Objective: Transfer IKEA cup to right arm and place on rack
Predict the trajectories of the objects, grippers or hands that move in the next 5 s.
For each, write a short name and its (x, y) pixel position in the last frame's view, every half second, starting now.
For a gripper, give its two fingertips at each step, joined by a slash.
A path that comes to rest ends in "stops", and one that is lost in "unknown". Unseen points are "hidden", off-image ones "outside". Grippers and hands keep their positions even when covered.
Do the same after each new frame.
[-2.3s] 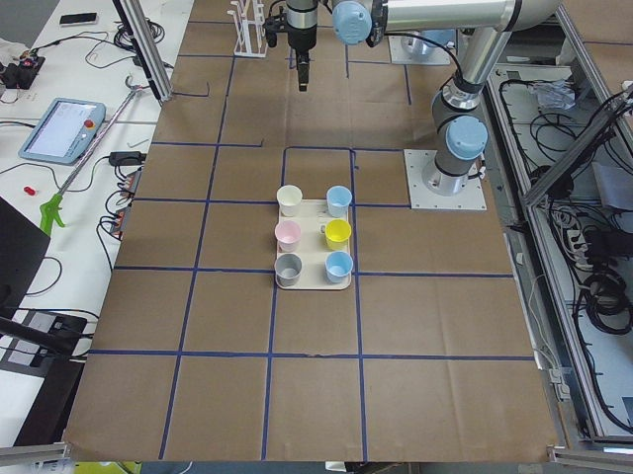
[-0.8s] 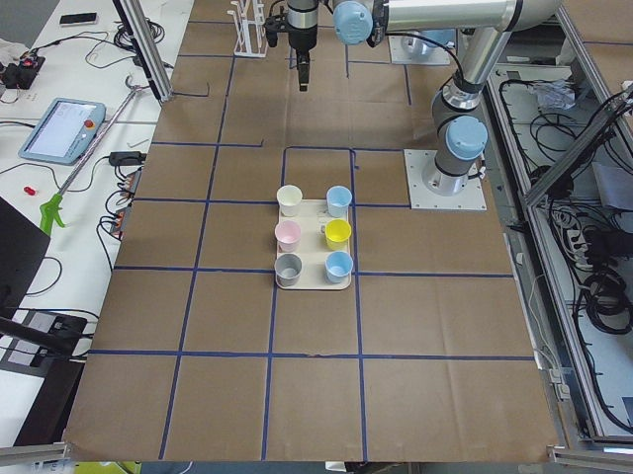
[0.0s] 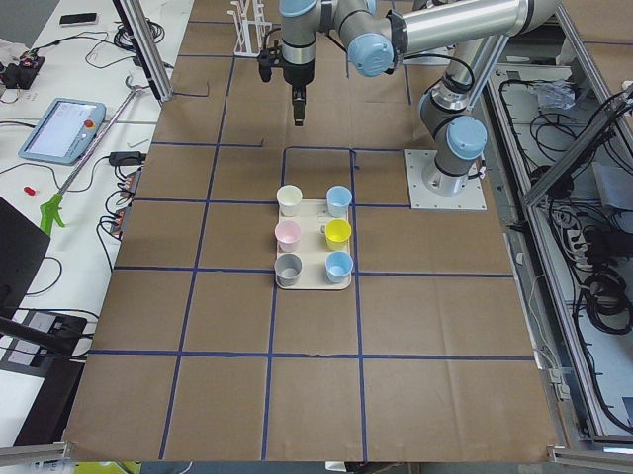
cream cup: (290, 200) (290, 200) (290, 200) (290, 200) (290, 201) (291, 201) (292, 201) (291, 188) (288, 159) (284, 130) (269, 90)
robot's left gripper: (299, 126)/(299, 103) (299, 140)/(300, 117) (290, 155)/(291, 132) (289, 186)/(289, 163) (297, 197)/(296, 175) (296, 201)/(296, 180) (295, 196)/(295, 186) (292, 186)/(292, 186) (293, 158)/(293, 158) (287, 118)/(287, 117) (274, 79)/(274, 78)
robot's right gripper: outside outside outside (287, 3)/outside (286, 11)/(295, 16) (289, 5)/(298, 18) outside/(305, 17) outside/(306, 15) outside/(306, 15) outside/(305, 11) outside/(304, 8)

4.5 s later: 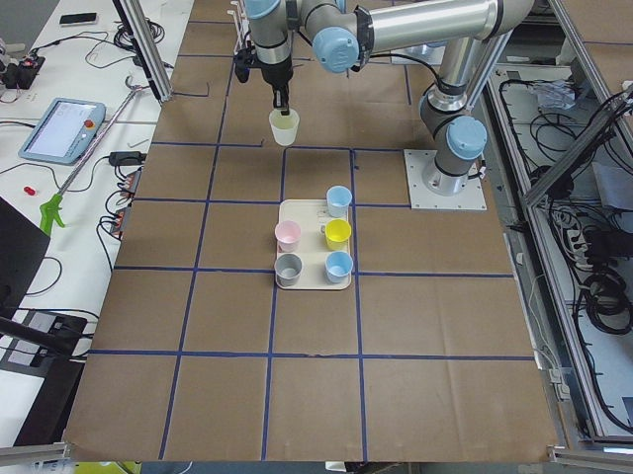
cream cup: (284, 127) (268, 87) (259, 55) (267, 44) (276, 32) (287, 29) stops
robot's left gripper: (287, 115)/(287, 115) (273, 76)/(273, 75) (260, 40)/(260, 39) (267, 30)/(267, 30) (287, 26)/(288, 26) (299, 24)/(299, 23) stops
robot's right gripper: outside/(305, 11) outside/(303, 8) outside/(303, 8) outside/(307, 10) outside/(308, 12) outside/(308, 19) (296, 7)/(310, 28) (291, 10)/(305, 30) (284, 14)/(298, 34) (279, 19)/(294, 38) (279, 22)/(293, 39)

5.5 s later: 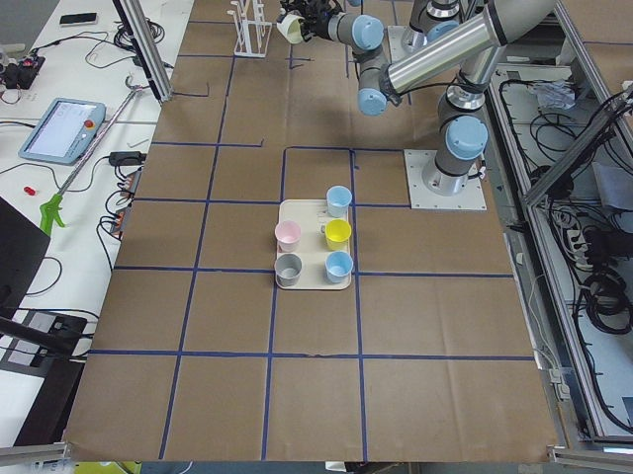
cream cup: (291, 28) (291, 27) (279, 20) (259, 7) (240, 1) hidden hidden hidden (232, 4) (233, 10) (233, 17)
robot's left gripper: (301, 22)/(302, 21) (297, 26)/(306, 16) (290, 37)/(306, 15) (276, 57)/(289, 32) (261, 79)/(266, 53) (284, 82)/(284, 61) (318, 77)/(316, 58) (331, 89)/(329, 69) (357, 130)/(353, 110) (362, 156)/(358, 134) (345, 172)/(342, 150)
robot's right gripper: (280, 24)/(291, 38) (279, 23)/(290, 37) (273, 17)/(283, 32) outside/(258, 13) outside outside outside outside (221, 1)/outside stops

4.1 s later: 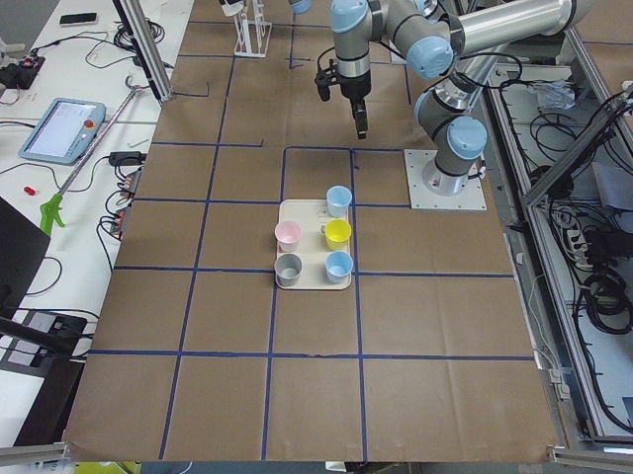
cream cup: (232, 4) (233, 11) (233, 19) stops
light blue cup: (338, 200) (338, 200) (338, 200) (338, 201) (338, 201) (332, 196) (324, 188) (316, 180) (303, 144) (283, 93) (255, 52)
robot's left gripper: (361, 137)/(357, 117) (358, 158)/(354, 136) (342, 177)/(339, 154) (336, 193)/(334, 172) (341, 199)/(339, 177) (342, 200)/(341, 184) (341, 194)/(341, 194) (325, 183)/(325, 182) (303, 125)/(303, 125) (286, 85)/(286, 84) (258, 41)/(259, 40)
robot's right gripper: (222, 2)/outside (222, 5)/outside (222, 2)/outside outside outside outside outside outside outside stops

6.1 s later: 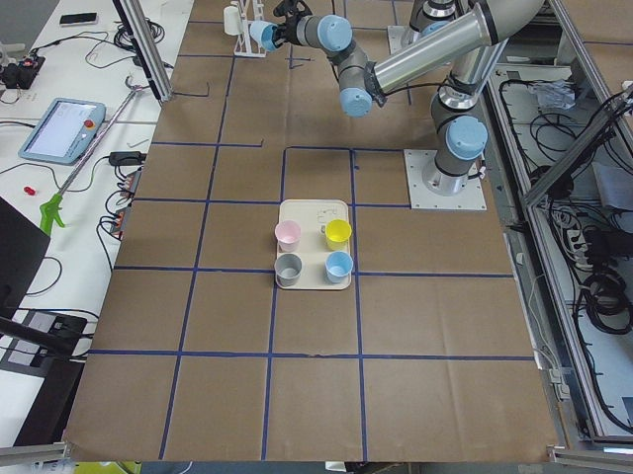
light blue cup: (264, 35) (271, 29) (274, 27) stops
robot's left gripper: (275, 30)/(276, 29) (283, 24)/(283, 24) (285, 23)/(285, 22) (285, 22)/(285, 22) (285, 22)/(286, 22) (285, 22)/(286, 22) (285, 22)/(286, 22) (285, 22)/(286, 22) (285, 22)/(286, 22) (285, 22)/(286, 21) (280, 25)/(291, 15)
robot's right gripper: outside outside outside/(280, 11) (271, 1)/(286, 22) (267, 3)/(282, 24) (265, 12)/(281, 31) (264, 18)/(280, 37) (264, 20)/(278, 37) stops

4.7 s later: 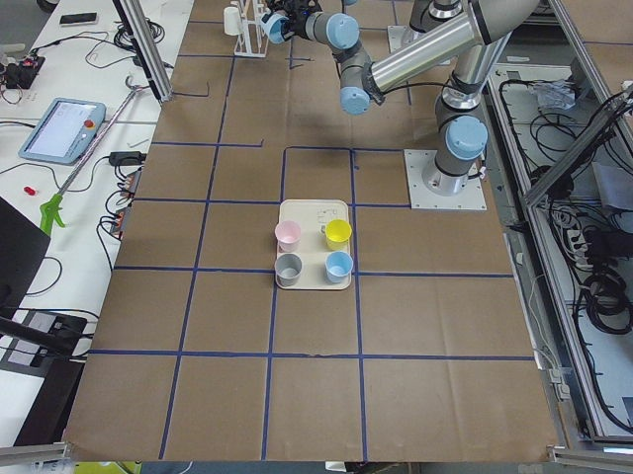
light blue cup: (276, 27) (271, 21) (266, 15) hidden hidden hidden hidden hidden hidden hidden (237, 3)
robot's left gripper: (283, 23)/(287, 20) (277, 29)/(294, 13) (270, 46)/(287, 25) (262, 75)/(271, 51) (275, 95)/(276, 71) (303, 84)/(303, 63) stops
robot's right gripper: (265, 24)/(277, 38) (265, 24)/(277, 38) (260, 17)/(271, 32) outside/(255, 13) outside outside outside outside outside outside outside

